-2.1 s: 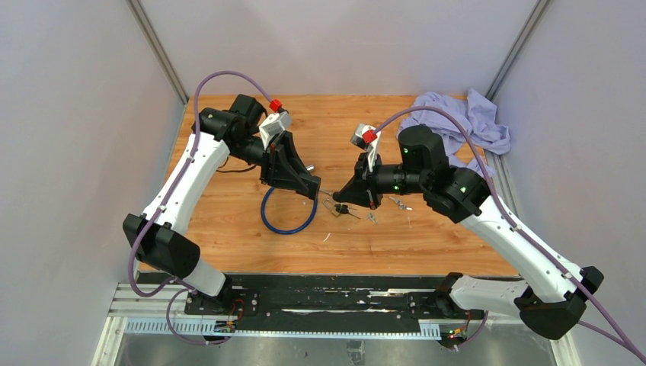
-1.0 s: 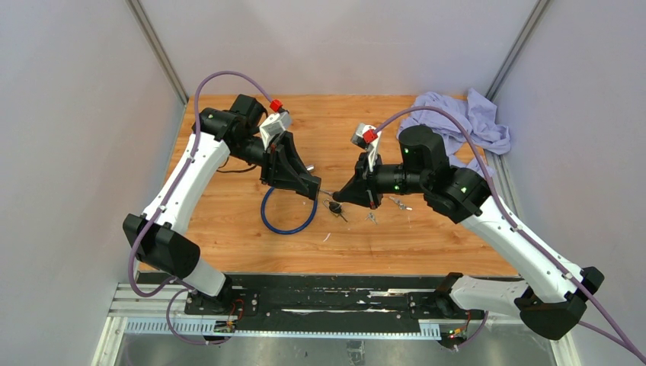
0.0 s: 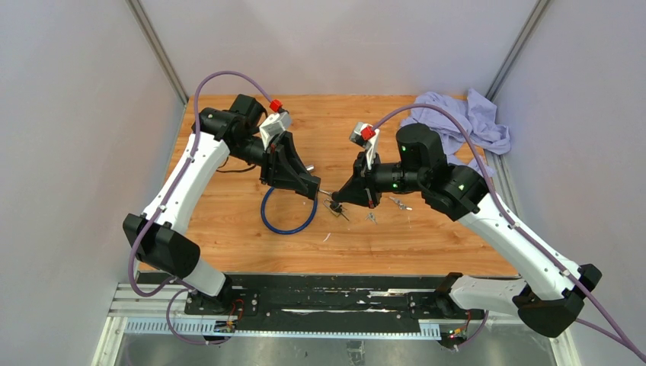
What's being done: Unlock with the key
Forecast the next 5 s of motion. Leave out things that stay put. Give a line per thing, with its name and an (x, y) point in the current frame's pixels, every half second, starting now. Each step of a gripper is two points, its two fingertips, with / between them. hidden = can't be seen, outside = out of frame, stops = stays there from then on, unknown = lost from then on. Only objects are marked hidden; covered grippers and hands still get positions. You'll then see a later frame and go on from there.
black-headed key bunch: (335, 204) (335, 204) (334, 203) (335, 203) (334, 203) (332, 203) (327, 202) (320, 200) (316, 202) (325, 201) (324, 203)
robot's right gripper: (335, 197)/(335, 196) (336, 195)/(336, 195) (335, 194)/(336, 194) (335, 195)/(335, 194) (335, 195)/(336, 195) (329, 194)/(329, 193) (320, 190)/(320, 190) (316, 188)/(316, 188) (313, 189)/(313, 189) (320, 187)/(326, 174) (307, 195)/(312, 184)

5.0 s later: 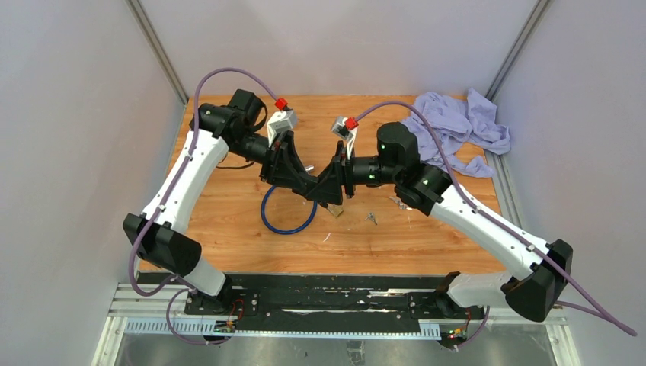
black padlock: (307, 185) (307, 185) (305, 188) (302, 190) (299, 192) (302, 189) (312, 181) (333, 166) (352, 164) (353, 168) (355, 169)
black-headed key bunch: (324, 203) (322, 201) (324, 207) (326, 209) (322, 207) (318, 203) (321, 197) (347, 178) (362, 176) (362, 184) (367, 186)
robot's left gripper: (310, 181)/(307, 187) (308, 180)/(306, 187) (305, 159)/(302, 179) (296, 164)/(291, 191) (295, 173)/(290, 195) (287, 180)/(282, 193) (290, 170)/(289, 175) (274, 137)/(278, 170) (252, 118)/(274, 145) (263, 138)/(283, 163) (262, 138)/(282, 164)
robot's right gripper: (306, 196)/(311, 185) (305, 189)/(308, 185) (312, 192)/(316, 189) (314, 194)/(317, 192) (310, 196)/(312, 194) (299, 195)/(302, 196) (305, 184)/(306, 186) (341, 168)/(345, 171) (353, 165)/(358, 167) (352, 172)/(357, 174) (364, 164)/(374, 166)

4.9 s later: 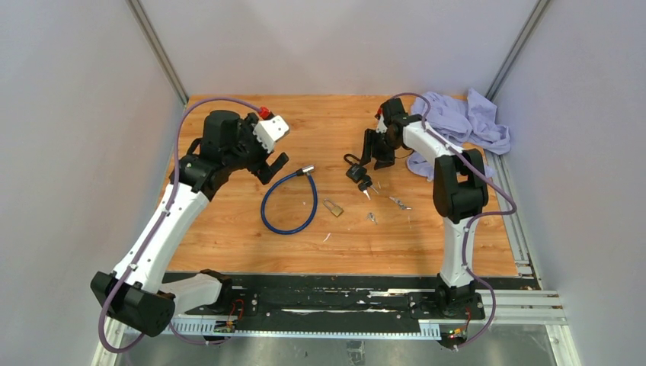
silver keys on a ring: (401, 204) (401, 204) (401, 204) (401, 204) (401, 204) (401, 204) (401, 204) (398, 205) (385, 203) (356, 204) (326, 205)
robot's left gripper: (262, 139)/(282, 165) (261, 137)/(282, 163) (257, 137)/(279, 162) (250, 137)/(273, 160) (253, 142)/(276, 165) (254, 144)/(276, 167) (255, 144)/(276, 168) (254, 145)/(276, 169) (266, 163)/(280, 191) (277, 175)/(282, 206) (286, 177)/(283, 205)
robot's right gripper: (361, 166)/(374, 168) (356, 166)/(357, 166) (353, 166)/(362, 167) (374, 177)/(395, 177) (387, 200)/(402, 200) (392, 199)/(402, 199) (395, 204)/(401, 204) (396, 204)/(396, 204) (379, 199)/(380, 199) (329, 185)/(330, 185) (307, 200)/(307, 200)

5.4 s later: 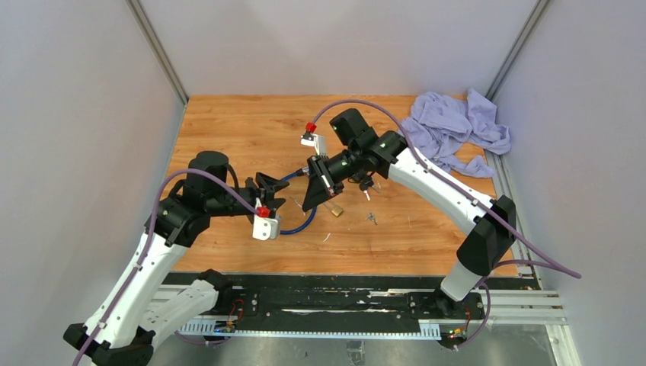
silver keys on a ring: (301, 206) (299, 207) (295, 207) (292, 199) (295, 186) (295, 184) (294, 182) (293, 180) (293, 179) (302, 181) (327, 189)
robot's left gripper: (289, 183)/(287, 199) (292, 192)/(290, 203) (290, 203)/(289, 206) (288, 189)/(288, 190) (290, 175)/(290, 175) (290, 172)/(290, 173) (289, 169)/(288, 169) (287, 167)/(287, 167) (286, 165)/(286, 165) (286, 159)/(281, 177) (291, 159)/(298, 190)
robot's right gripper: (303, 209)/(304, 209) (302, 210)/(302, 210) (297, 213)/(298, 213) (296, 210)/(302, 208) (302, 174)/(306, 174) (297, 176)/(299, 177) (297, 173)/(298, 174) (293, 176)/(294, 176) (291, 176)/(291, 177) (301, 178)/(301, 178) (323, 189)/(323, 189)

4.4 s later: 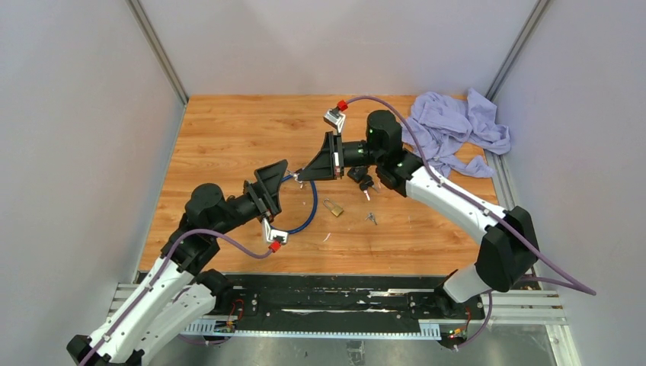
silver keys on a ring: (299, 180) (324, 188) (344, 192) (355, 193) (355, 190) (354, 187) (352, 195) (337, 199) (327, 201) (322, 201) (319, 202)
robot's left gripper: (287, 162)/(281, 173) (290, 156)/(296, 191) (288, 160)/(297, 176) (291, 166)/(298, 176) (294, 171)/(301, 179) (295, 179)/(295, 180) (289, 164)/(289, 165) (283, 184)/(283, 184) (287, 182)/(287, 183) stops
robot's right gripper: (299, 177)/(299, 177) (318, 187)/(319, 187) (351, 190)/(352, 190) (357, 191)/(357, 191) (357, 188)/(357, 188) (356, 184)/(357, 184) (351, 192)/(352, 192) (337, 198)/(337, 198) (329, 201)/(329, 201) (326, 200)/(326, 200) (320, 200)/(321, 200)

